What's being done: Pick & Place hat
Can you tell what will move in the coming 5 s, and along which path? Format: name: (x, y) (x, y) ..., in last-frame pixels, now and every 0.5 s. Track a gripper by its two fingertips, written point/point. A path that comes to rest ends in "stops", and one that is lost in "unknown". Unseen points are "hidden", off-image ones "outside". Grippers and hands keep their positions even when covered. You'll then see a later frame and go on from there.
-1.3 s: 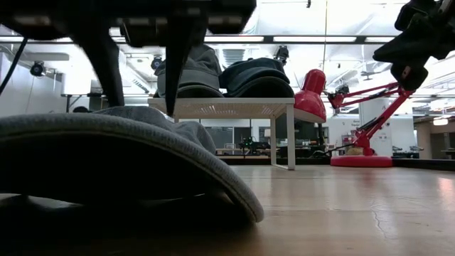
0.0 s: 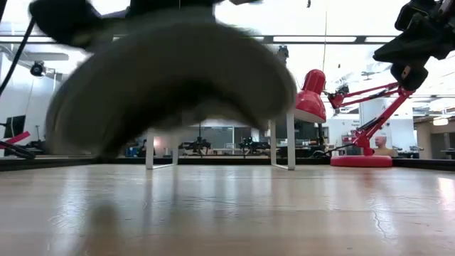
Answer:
gray baseball cap: (171, 82) (179, 61) (187, 40) (195, 18) (195, 45) (195, 39) (186, 34) (186, 54) (190, 72) stops
robot's left gripper: (205, 78)/(206, 78) outside outside (195, 15)/(196, 15) (197, 43)/(198, 43) (203, 42)/(203, 42) (188, 27)/(188, 27) (187, 52)/(188, 52) (199, 73)/(200, 73) (198, 74)/(203, 73) (191, 63)/(205, 59)

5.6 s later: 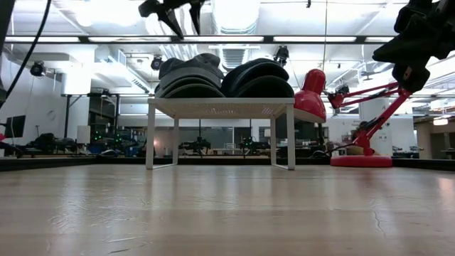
robot's left gripper: (183, 38)/(198, 32) (160, 24)/(174, 19) (160, 24)/(171, 15) (152, 35)/(155, 18) (133, 53)/(133, 35) (118, 59)/(115, 43) (115, 75)/(112, 60) (116, 81)/(113, 69) stops
robot's right gripper: (374, 56)/(373, 58) (374, 56)/(373, 58) (374, 56)/(373, 58) (374, 56)/(373, 58) (373, 54)/(373, 56) (379, 37)/(378, 38) (377, 53)/(376, 55) (382, 53)/(381, 55) stops

